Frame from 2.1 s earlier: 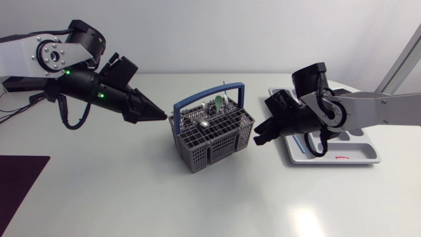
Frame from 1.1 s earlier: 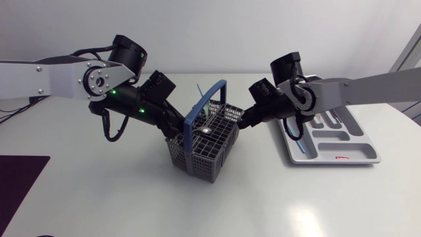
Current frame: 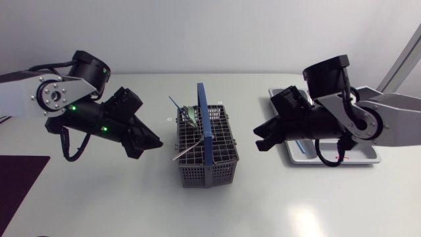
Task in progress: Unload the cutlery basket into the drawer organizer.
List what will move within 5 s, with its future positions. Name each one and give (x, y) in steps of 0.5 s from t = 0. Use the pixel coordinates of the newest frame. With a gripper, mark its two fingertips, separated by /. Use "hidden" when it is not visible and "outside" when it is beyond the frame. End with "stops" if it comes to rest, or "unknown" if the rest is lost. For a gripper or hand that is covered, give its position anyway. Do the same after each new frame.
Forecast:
grey cutlery basket with blue handle: (207, 145) (207, 145) (214, 145) (216, 145) (216, 145) (216, 145) (218, 144) (215, 140) (210, 140) stops
large metal spoon: (193, 145) (194, 145) (205, 146) (208, 146) (208, 146) (209, 146) (216, 146) (229, 140) (231, 134) stops
green spoon: (195, 121) (195, 121) (199, 122) (200, 122) (200, 122) (200, 123) (202, 124) (200, 130) (196, 134) stops
robot's left gripper: (159, 145)/(162, 150) (175, 172)/(177, 178) (191, 179)/(194, 186) (159, 147)/(163, 152) (162, 115)/(166, 117) (183, 113)/(186, 115) (183, 121)/(186, 122) (175, 134)/(178, 137) (167, 147)/(170, 150) (152, 133)/(157, 138) (150, 129)/(154, 136)
robot's right gripper: (253, 133)/(255, 132) (256, 146)/(257, 144) (260, 152)/(262, 150) (264, 159)/(266, 158) (259, 170)/(261, 168) (248, 170)/(250, 168) (251, 162)/(253, 161) (255, 139)/(256, 139) (248, 128)/(249, 127) (260, 128)/(269, 122) (243, 149)/(254, 138)

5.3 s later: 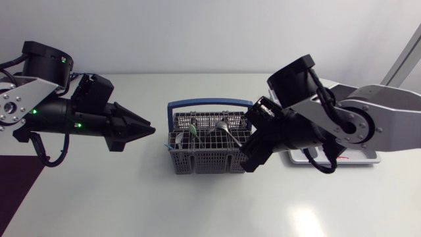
robot's right gripper: (240, 152)/(251, 141) (239, 157)/(249, 146) (243, 151)/(246, 148) (245, 150)/(247, 148) (243, 152)/(250, 145) (244, 155)/(252, 146) (241, 161)/(249, 152) (242, 164)/(250, 154) (242, 161)/(247, 155) (242, 158)/(245, 155) (244, 154)/(245, 153)

